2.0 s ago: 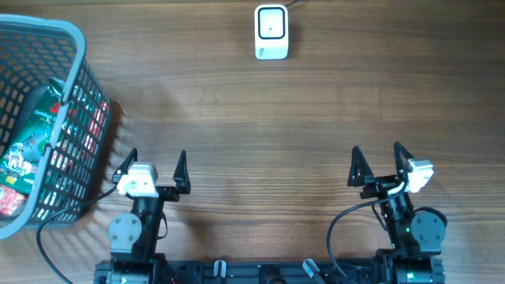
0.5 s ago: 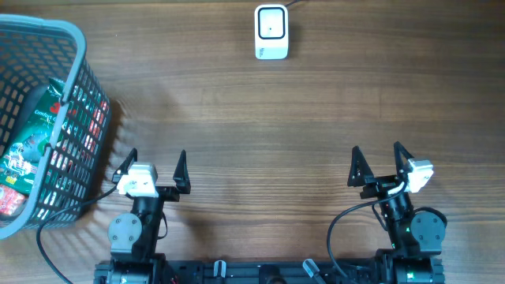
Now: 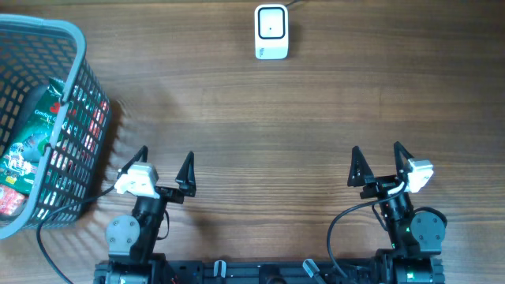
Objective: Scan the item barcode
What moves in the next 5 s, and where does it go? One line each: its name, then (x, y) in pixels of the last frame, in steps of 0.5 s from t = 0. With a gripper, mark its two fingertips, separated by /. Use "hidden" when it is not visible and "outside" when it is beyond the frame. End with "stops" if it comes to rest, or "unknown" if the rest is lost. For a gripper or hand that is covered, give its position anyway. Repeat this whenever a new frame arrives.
small jar with green lid: hidden hidden hidden hidden hidden (91, 47) (210, 102) (214, 131) (216, 132) stops
left gripper: (145, 146)/(192, 151) (118, 99)/(164, 90) (7, 96)/(28, 108) (13, 106)/(36, 118) (4, 93)/(22, 108) (87, 43)/(104, 64) (214, 94)/(216, 120) (152, 88)/(166, 108) (33, 88)/(65, 106) (4, 163)/(21, 190) (16, 166)/(36, 183)

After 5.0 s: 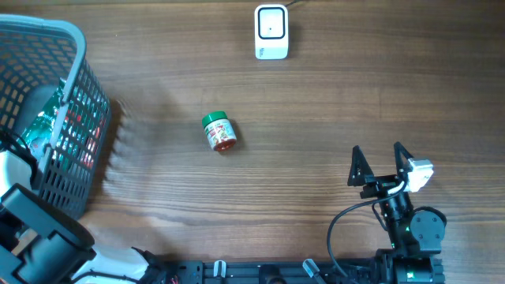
green 3M gloves bag: (43, 139) (42, 140) (42, 140) (42, 140) (39, 142) (38, 143) (38, 147) (137, 50) (279, 140) (287, 148) (291, 152)
left gripper: (16, 166)/(36, 183) (4, 162)/(24, 185) (17, 158)/(33, 180) (17, 164)/(36, 183) outside (14, 102)/(31, 140) (38, 110)/(54, 114) (110, 43)/(118, 63) (290, 136)/(298, 151) (95, 118)/(103, 156) (7, 125)/(25, 169)

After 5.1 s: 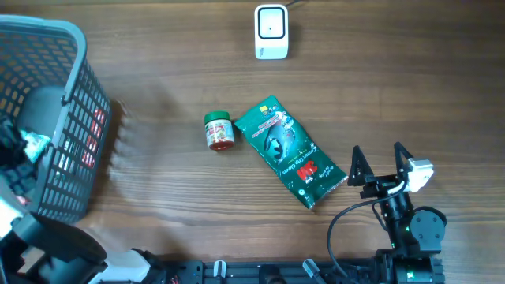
slim green pack with white barcode label: (64, 156) hidden hidden (196, 114) (269, 150) stops
light teal wipes packet: (24, 155) hidden hidden hidden (27, 159) (27, 159) (27, 159) (27, 159) (104, 61) (316, 121) (317, 125)
left gripper: (8, 130)/(30, 174) (33, 144)/(48, 162) (84, 114)/(89, 124) (183, 108)/(189, 113) (161, 53)/(185, 54) (93, 51)/(117, 57) (61, 100)/(81, 109) (28, 148)/(44, 161) (94, 64)/(106, 80) (284, 95)/(299, 109) (144, 30)/(174, 37)

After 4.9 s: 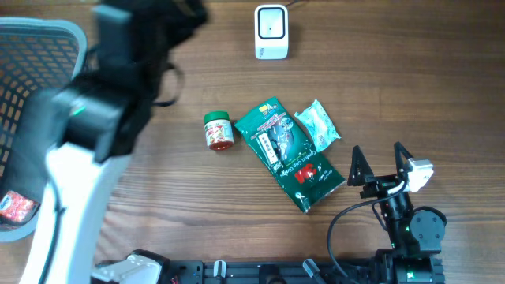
red Nescafe stick sachet: hidden (96, 138) (96, 138) (92, 140) (87, 142) (83, 144) (81, 144) (89, 145) (156, 145) (224, 145) (265, 145)
left gripper: (170, 8)/(201, 16) (41, 116)/(63, 124) (44, 119)/(63, 131) (55, 118)/(69, 130) (59, 122)/(69, 133) (60, 125)/(69, 134) (55, 128)/(65, 137) (68, 132)/(75, 139) (131, 116)/(145, 125) (195, 100)/(215, 111) (145, 86)/(172, 98)

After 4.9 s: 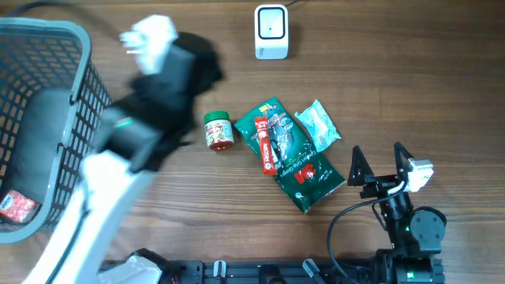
red Nescafe stick sachet: (265, 145) (265, 145) (265, 145) (265, 145) (265, 145) (257, 149) (253, 150) stops
small red and white packet: (16, 206) (16, 206) hidden hidden hidden hidden hidden hidden (239, 155) stops
left gripper: (181, 71)/(213, 79) (0, 146)/(9, 175) (14, 189)/(38, 197) (14, 193)/(35, 204) (0, 130)/(3, 142) (171, 141)/(181, 154) (189, 127)/(225, 144) (105, 96)/(178, 119) (41, 117)/(129, 135) (7, 217)/(74, 213) (0, 249)/(22, 239)

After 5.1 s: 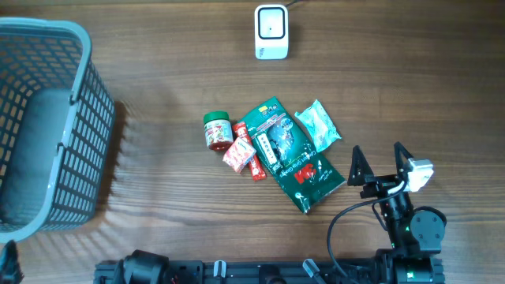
slim green pack with white barcode label: (268, 149) (268, 149) hidden hidden hidden hidden hidden (271, 74) (327, 50) (274, 17) (260, 23)
red Nescafe stick sachet: (249, 151) (249, 151) (250, 152) (250, 153) (250, 154) (249, 155) (251, 158) (254, 162) stops
left gripper: (0, 252)/(12, 241) (147, 163)/(198, 187) (158, 170)/(204, 192) (158, 172)/(204, 195) stops
right gripper: (356, 146)/(397, 142) (358, 146)/(386, 137) (330, 140)/(356, 139) (296, 149)/(316, 143) (261, 157)/(276, 148) (262, 165)/(275, 157) (260, 128)/(268, 117) (257, 79)/(260, 65) (324, 57)/(325, 42) (273, 27)/(273, 15) (256, 35)/(256, 26)

